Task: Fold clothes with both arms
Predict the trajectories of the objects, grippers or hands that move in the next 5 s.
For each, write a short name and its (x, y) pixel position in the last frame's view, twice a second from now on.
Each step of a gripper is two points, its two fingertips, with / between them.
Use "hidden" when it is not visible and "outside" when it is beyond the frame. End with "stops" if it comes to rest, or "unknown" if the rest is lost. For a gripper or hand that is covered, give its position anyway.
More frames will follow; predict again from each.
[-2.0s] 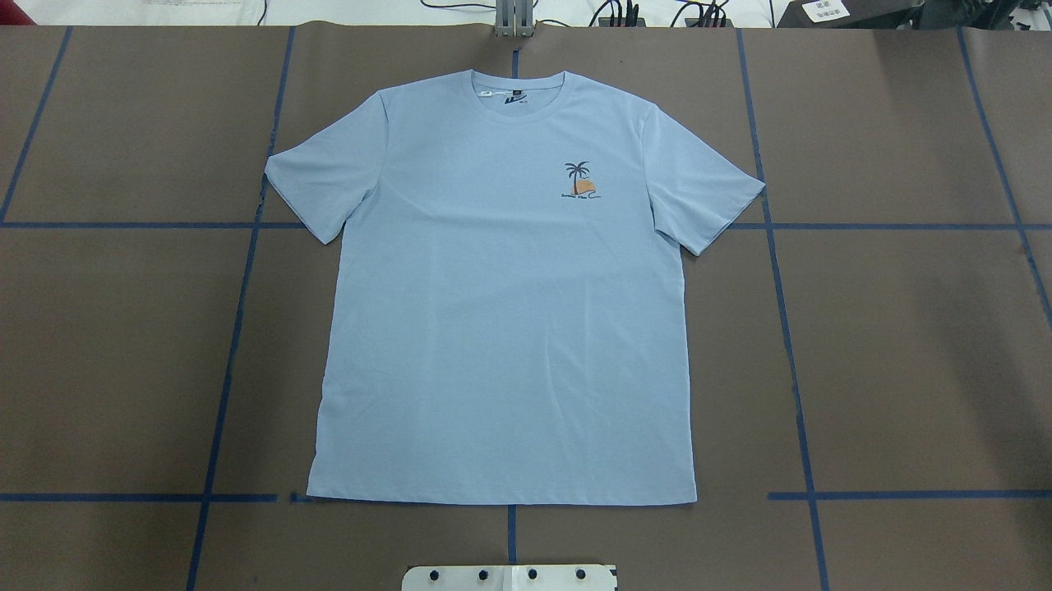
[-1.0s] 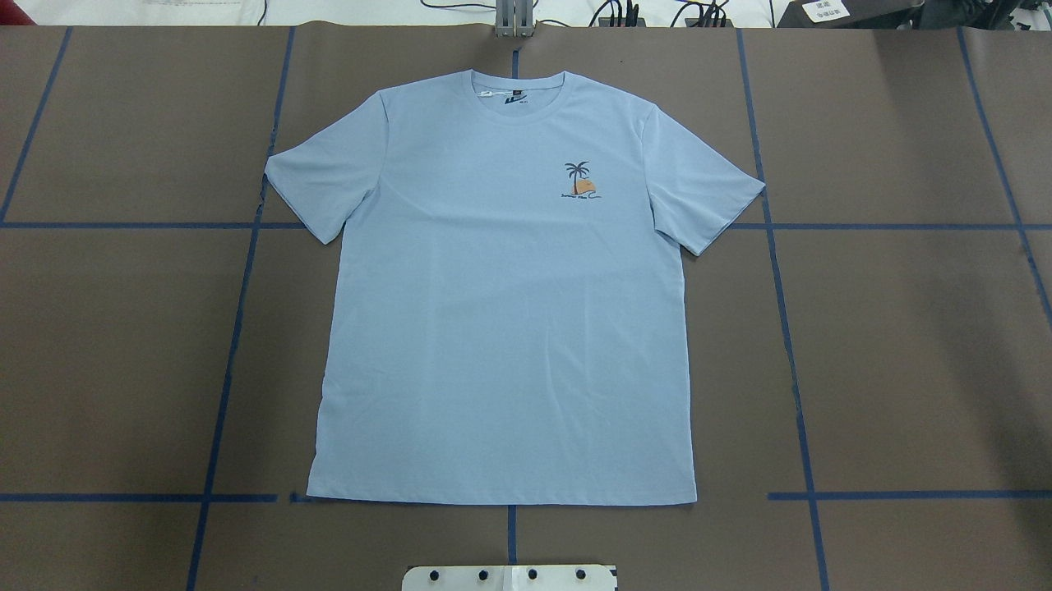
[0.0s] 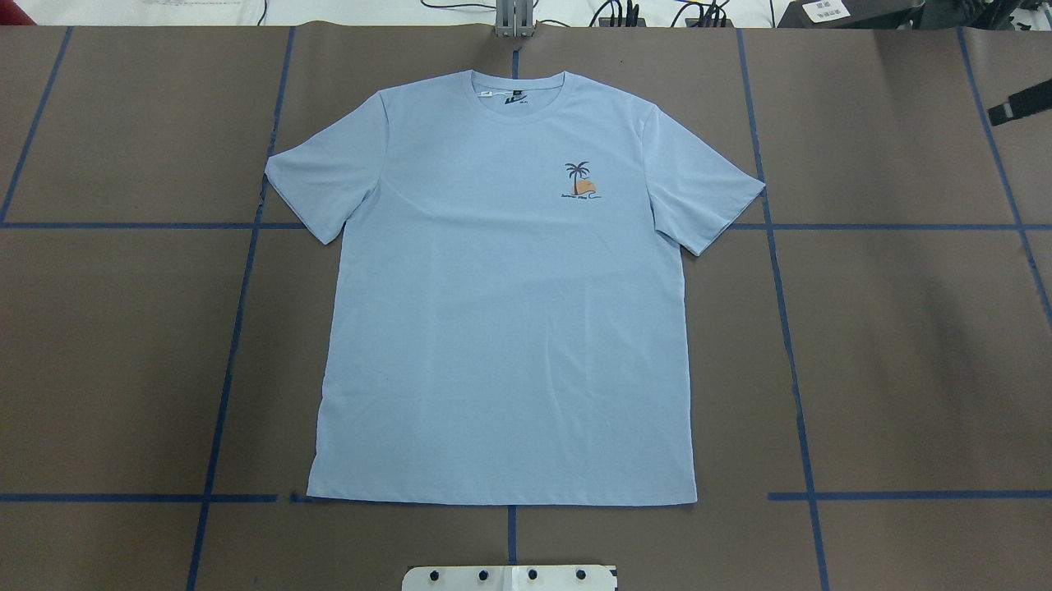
robot's right gripper: (993, 119)/(1050, 102) (821, 119)/(870, 116) (751, 159)/(781, 157) (745, 174)/(769, 172) (744, 181)/(766, 179) (749, 183)/(758, 182) (741, 176)/(741, 176) (677, 152)/(677, 152) (625, 160)/(626, 160) (609, 166)/(609, 166) (602, 163)/(602, 163)

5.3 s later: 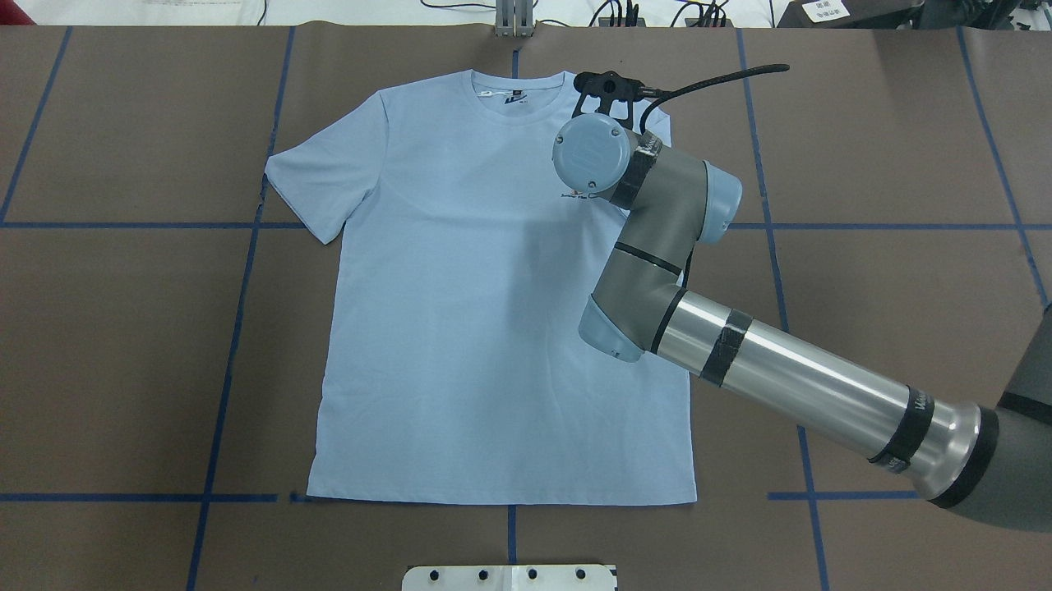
robot's left gripper: outside outside outside outside (83, 116)/(130, 114) (199, 138)/(234, 133) (237, 151)/(265, 145) (250, 164)/(275, 160) (261, 173)/(278, 170) (283, 162)/(284, 162) (338, 157)/(339, 156)
robot's right gripper: (599, 161)/(599, 161) (571, 148)/(596, 151) (603, 98)/(666, 93) (772, 51)/(833, 36) (879, 55)/(939, 41) (889, 60)/(950, 46) stops

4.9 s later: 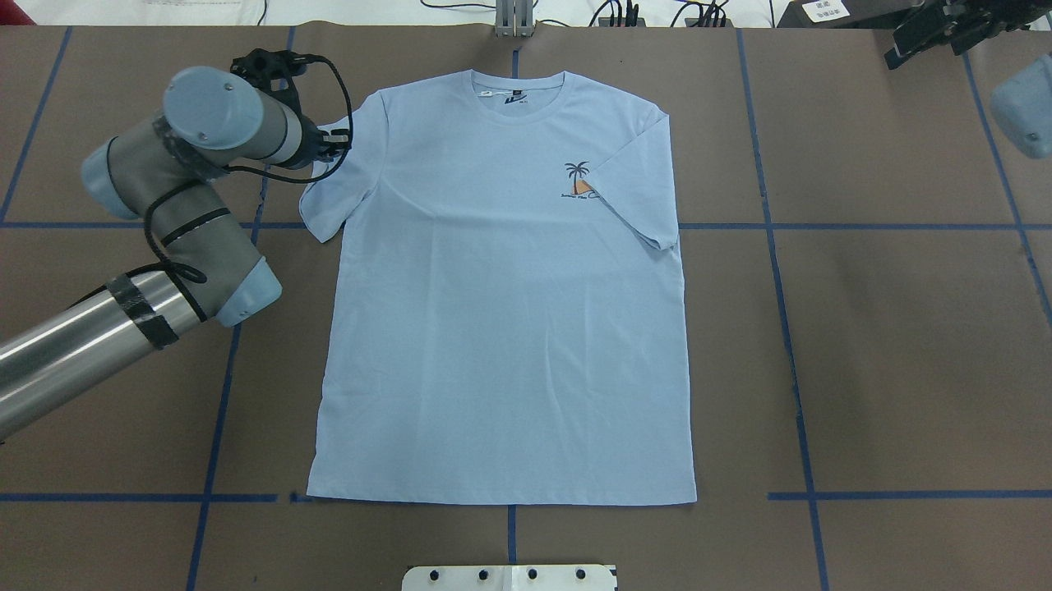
robot's left gripper: (325, 155)/(326, 155) (374, 159)/(374, 159) (405, 169)/(406, 169) (414, 174)/(418, 173) (385, 179)/(438, 171) (336, 212)/(398, 205) (308, 302)/(372, 291) (293, 420)/(356, 403) (285, 481)/(336, 462) (296, 487)/(334, 473) (311, 488)/(339, 478)
robot's right gripper: (889, 63)/(950, 49) (888, 64)/(949, 51) (886, 67)/(946, 53) (883, 68)/(943, 55) (823, 99)/(886, 91) (728, 213)/(796, 217) (671, 356)/(740, 370) (655, 452)/(717, 470) (657, 465)/(716, 484) stops

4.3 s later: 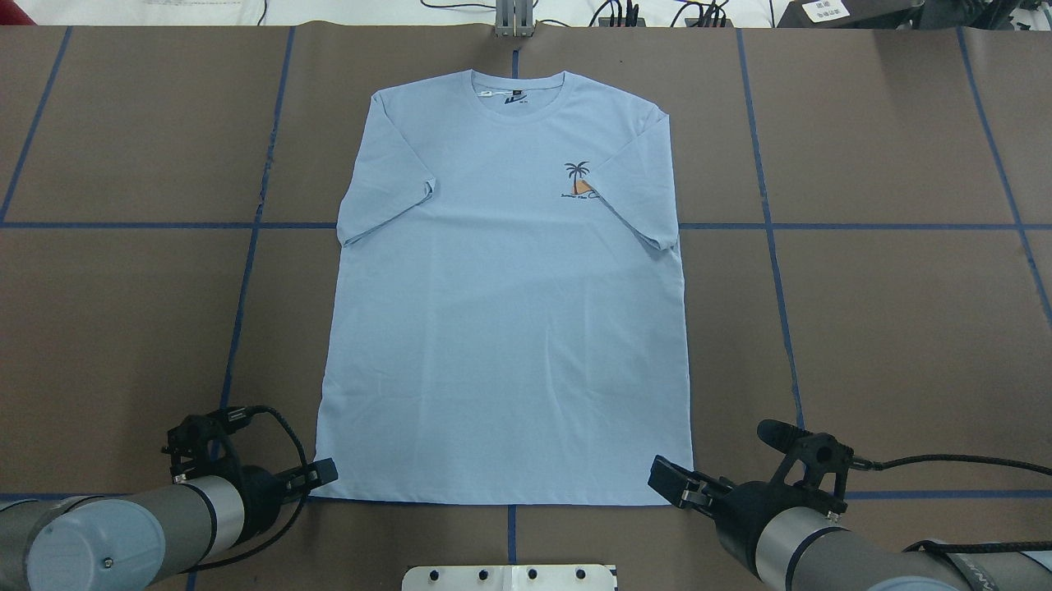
light blue T-shirt: (510, 295) (510, 295) (510, 295) (510, 295) (510, 295) (510, 295) (510, 296) (511, 302) (499, 365) (490, 365) (487, 308)
robot's left gripper: (292, 485)/(331, 470) (307, 488)/(340, 476) (324, 485)/(329, 483) (332, 483)/(333, 483) (335, 482)/(336, 482) (338, 483)/(339, 482) (339, 483)/(340, 482) (340, 482)/(341, 482) (289, 533)/(290, 532) (267, 453)/(268, 453) (274, 276)/(275, 276)
robot's right gripper: (656, 465)/(715, 484) (656, 465)/(716, 484) (657, 467)/(714, 486) (668, 475)/(712, 493) (671, 480)/(710, 496) (672, 483)/(702, 495) (678, 484)/(697, 492) (690, 478)/(691, 478) (745, 495)/(747, 496) (719, 416)/(721, 417) (696, 259)/(698, 259)

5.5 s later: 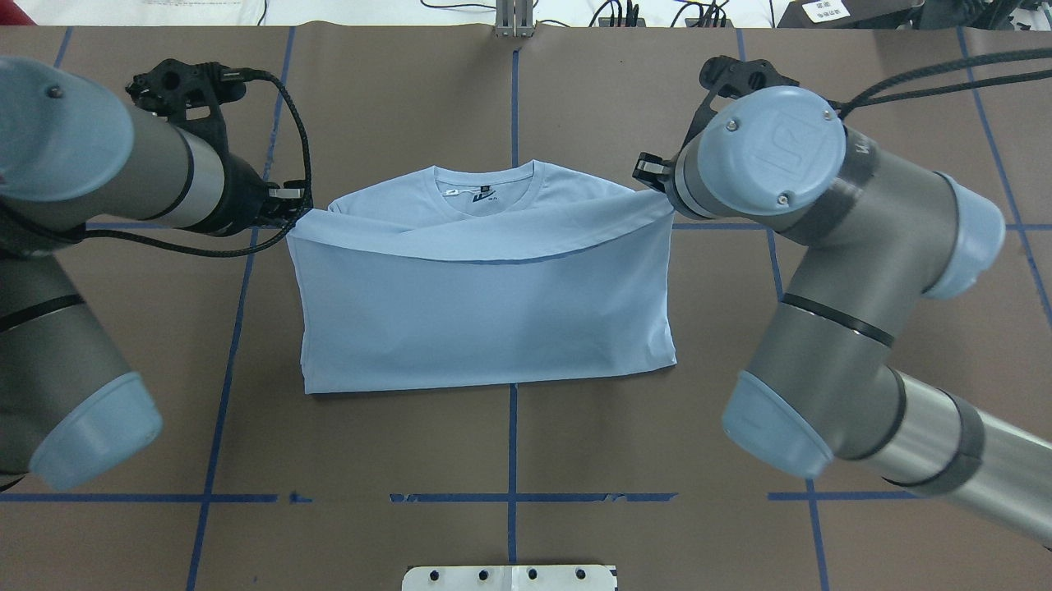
light blue T-shirt: (487, 281) (487, 281) (487, 281) (487, 281) (487, 281) (487, 281) (487, 281) (487, 281) (483, 279) (460, 268) (438, 257)
robot's left gripper: (291, 206)/(292, 206) (318, 188)/(319, 188) (322, 191)/(323, 191) (315, 191)/(340, 188) (290, 266)/(352, 260) (288, 350)/(343, 341) (298, 379)/(329, 373) (299, 382)/(323, 378) (311, 380)/(311, 380) (291, 350)/(292, 350) (226, 250)/(227, 250)
robot's right gripper: (668, 181)/(669, 182) (649, 177)/(650, 178) (654, 183)/(655, 184) (628, 175)/(662, 181) (629, 181)/(688, 187) (638, 186)/(695, 192) stops

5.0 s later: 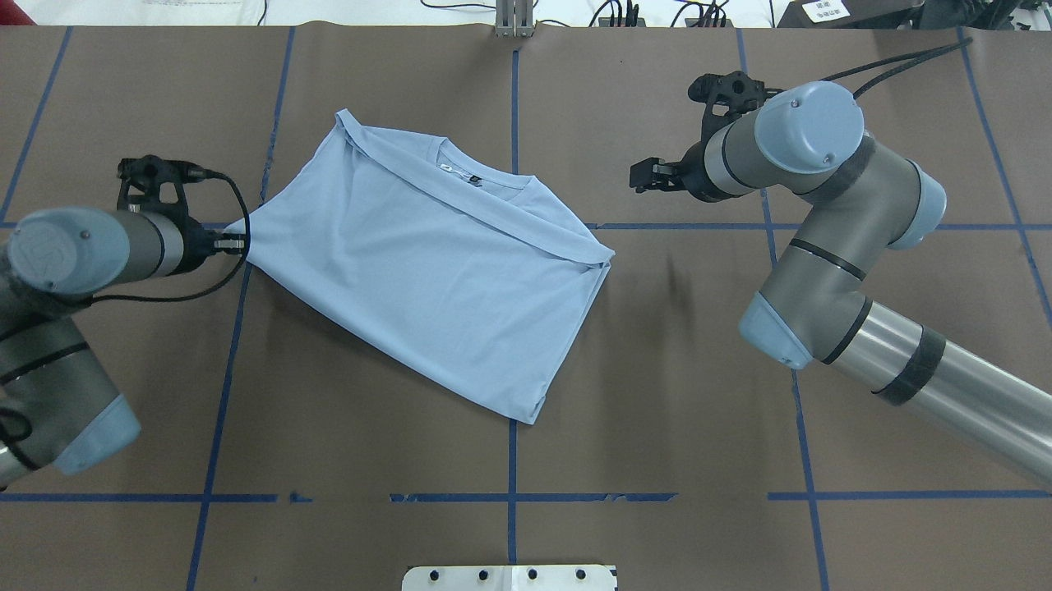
light blue T-shirt: (436, 256) (408, 238) (380, 221) (358, 207) (358, 207) (358, 207) (358, 207) (358, 207) (363, 209) (394, 222) (480, 285)
robot's left gripper: (225, 241)/(225, 241) (211, 127)/(211, 127) (193, 91)/(203, 93) (172, 105)/(226, 116) (163, 111)/(221, 122) stops
robot's right gripper: (639, 187)/(696, 193) (637, 185)/(695, 191) (624, 184)/(681, 192) (531, 179)/(583, 195) (467, 202)/(507, 215) (461, 220)/(495, 229) (469, 228)/(501, 235) (474, 231)/(496, 236) (485, 231)/(486, 232) (533, 248)/(534, 248) (602, 332)/(603, 332)

